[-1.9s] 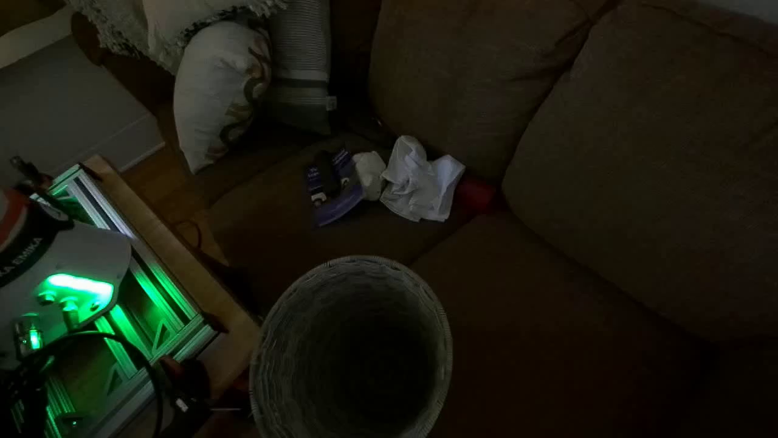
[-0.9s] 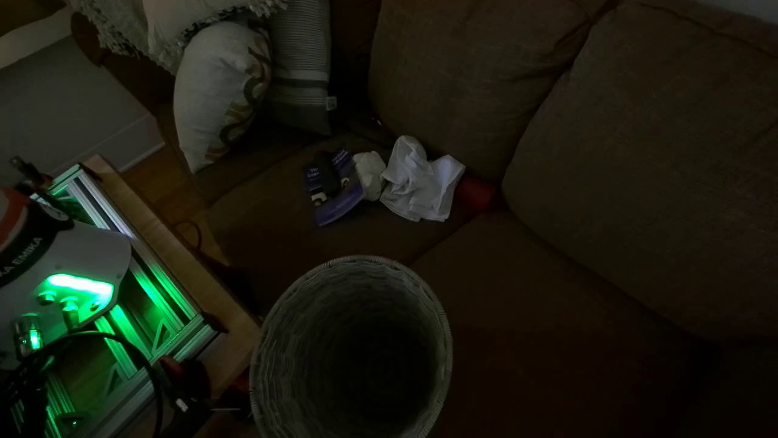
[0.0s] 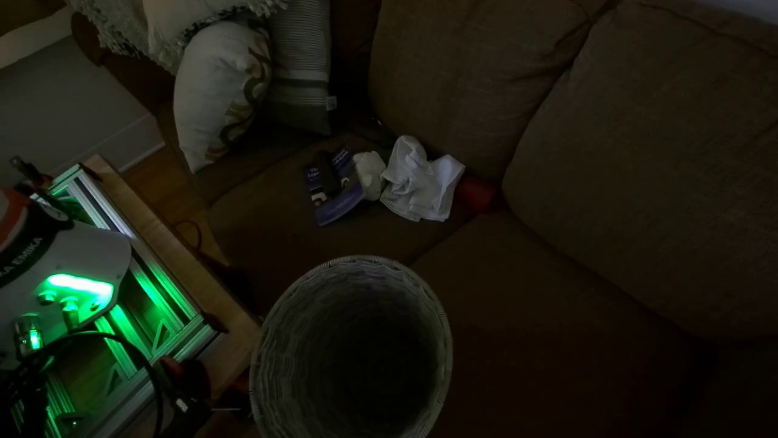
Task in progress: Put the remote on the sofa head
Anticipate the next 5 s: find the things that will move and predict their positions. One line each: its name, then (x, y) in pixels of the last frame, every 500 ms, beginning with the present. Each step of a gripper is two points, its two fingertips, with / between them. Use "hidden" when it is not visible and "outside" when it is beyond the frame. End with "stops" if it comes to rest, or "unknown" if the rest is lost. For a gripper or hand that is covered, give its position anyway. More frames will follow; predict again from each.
gripper: outside (309, 1)/outside (305, 55)/(278, 40) (306, 53)/(278, 38) (296, 90)/(263, 85) (297, 154)/(261, 159) (328, 155)/(293, 165) (329, 155)/(296, 165) (330, 168)/(302, 182) (336, 167)/(311, 183) (340, 177)/(327, 186)

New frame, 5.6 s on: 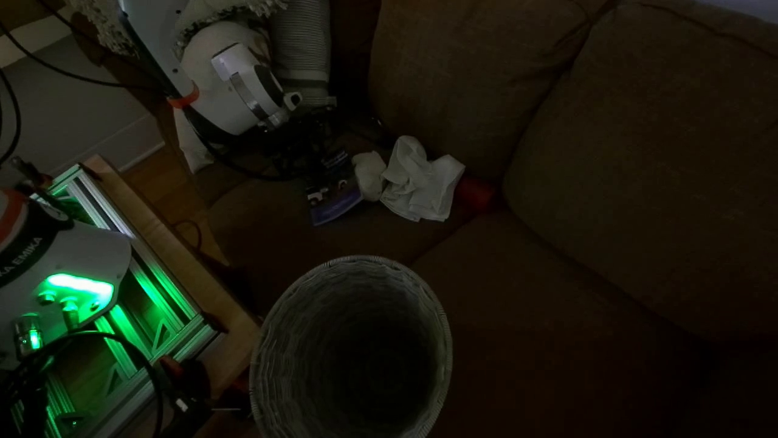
black remote control: (322, 173) (317, 161) (320, 153) (321, 100) (323, 47) (324, 20) (326, 23) hidden hidden hidden hidden
gripper: (324, 168)/(309, 177) (328, 154)/(310, 163) (339, 172)/(319, 178) (334, 152)/(316, 155) (351, 39)/(331, 44) (344, 16)/(324, 22) (350, 6)/(330, 13) outside outside outside outside

